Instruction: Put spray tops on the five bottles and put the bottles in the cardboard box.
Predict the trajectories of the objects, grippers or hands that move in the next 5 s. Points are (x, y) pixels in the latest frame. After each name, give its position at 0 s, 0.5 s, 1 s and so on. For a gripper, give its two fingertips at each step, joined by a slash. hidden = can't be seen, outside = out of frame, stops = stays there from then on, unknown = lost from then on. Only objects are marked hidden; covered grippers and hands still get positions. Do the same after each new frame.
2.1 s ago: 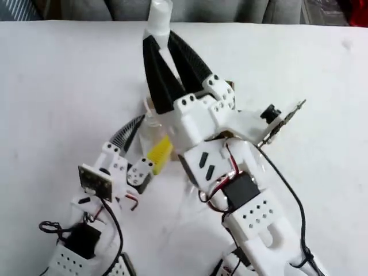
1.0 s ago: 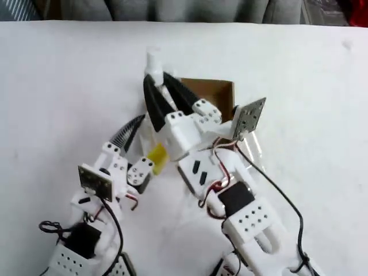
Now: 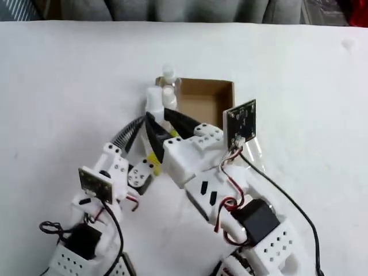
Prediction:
white spray top: (155, 108) (149, 124) (149, 129) (148, 130) (147, 113) (147, 100) (152, 98) (155, 101) (154, 102) (156, 105) (157, 109)
clear plastic bottle: (155, 137) (156, 141) (159, 144) (158, 146) (159, 131) (160, 120) (162, 118) (162, 120) (162, 121) (162, 124) (163, 127)
left gripper: (146, 114)/(174, 131) (144, 118)/(172, 135) (140, 128)/(175, 137) (138, 128)/(172, 136) (138, 113)/(171, 120) (139, 100)/(171, 106) (144, 98)/(176, 102) (149, 102)/(177, 109) (148, 103)/(177, 109) (149, 107)/(178, 112) (151, 111)/(178, 116)
right gripper: (147, 113)/(164, 109) (138, 129)/(159, 118) (141, 135)/(165, 120) (170, 132)/(192, 123) (223, 153)/(239, 149) (264, 170)/(277, 172) (263, 174)/(275, 175) stops

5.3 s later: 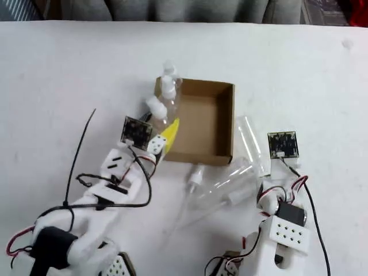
left gripper: (152, 113)/(179, 118) (151, 114)/(179, 120) (151, 114)/(180, 121) (150, 115)/(181, 124) (148, 117)/(183, 131) (142, 125)/(179, 135) (133, 149)/(164, 159) (139, 167)/(156, 175) (149, 171)/(161, 180) (181, 175)/(194, 184) (188, 176)/(203, 186)
right gripper: (262, 177)/(274, 178) (262, 177)/(274, 178) (262, 177)/(273, 178) (262, 178)/(273, 179) (262, 178)/(273, 179) (262, 178)/(273, 179) (262, 178)/(273, 179) (273, 180)/(285, 183) (283, 174)/(295, 178) (285, 172)/(297, 176) (285, 171)/(297, 175)

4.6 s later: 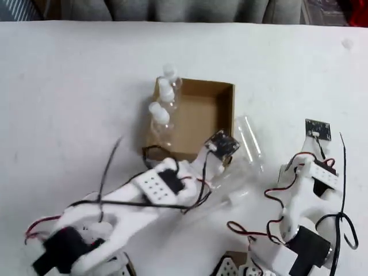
white spray top: (193, 184) hidden hidden hidden hidden hidden hidden (102, 135) stops
white spray top: (229, 201) (235, 205) (240, 210) (246, 215) stops
clear plastic bottle: (224, 183) (226, 185) (228, 187) stops
left gripper: (189, 175)/(202, 185) (188, 176)/(203, 186) (187, 177)/(204, 186) (187, 177)/(204, 187) (184, 178)/(195, 185) (123, 163)/(136, 166) (96, 134)/(110, 136) (96, 122)/(111, 123) (95, 123)/(126, 126) (96, 135)/(144, 142) (135, 173)/(176, 205)

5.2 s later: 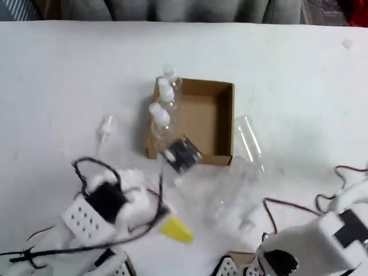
white spray top: (246, 215) (246, 215) (246, 215) hidden hidden hidden hidden hidden hidden (190, 212) hidden
clear plastic bottle: (231, 189) (231, 189) (231, 189) (226, 183) (224, 181) stops
left gripper: (160, 193)/(193, 240) (207, 210)/(238, 259) (231, 205)/(265, 240) (237, 210)/(264, 246) (229, 212)/(248, 241) (219, 213)/(230, 232) (205, 215)/(211, 226) (180, 220)/(186, 231) (178, 215)/(194, 242) (179, 205)/(196, 232) (180, 203)/(193, 225)

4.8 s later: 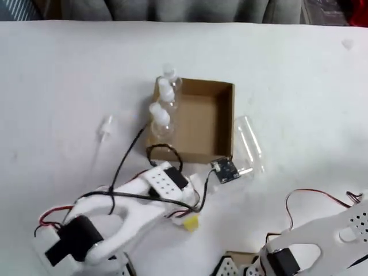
left gripper: (182, 203)/(195, 227) (179, 204)/(189, 221) (166, 195)/(174, 205) (102, 152)/(115, 155) (81, 141)/(94, 140) (78, 140)/(91, 138) (78, 140)/(90, 138) (78, 140)/(94, 138) (78, 140)/(102, 138) stops
right gripper: outside outside outside outside outside outside (262, 161)/(261, 139) (248, 184)/(246, 159) (242, 186)/(239, 160) (239, 187)/(237, 162) (246, 185)/(245, 163)

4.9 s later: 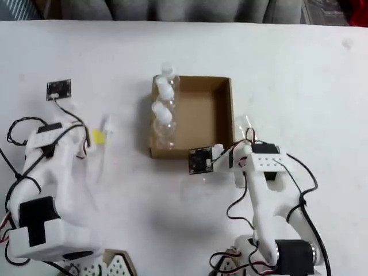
clear plastic bottle: (219, 180) (259, 171) (310, 182) (333, 191) (332, 183) (333, 179) (333, 181) (333, 185) (333, 185) (330, 196) (323, 208)
right gripper: (239, 185)/(236, 163) (275, 184)/(277, 162) (319, 201)/(330, 183) (339, 211)/(354, 195) (336, 201)/(350, 185) (340, 193)/(350, 175) (342, 195)/(349, 172) (340, 198)/(347, 173) (338, 197)/(351, 168) (332, 185)/(353, 163) (314, 179)/(339, 161)

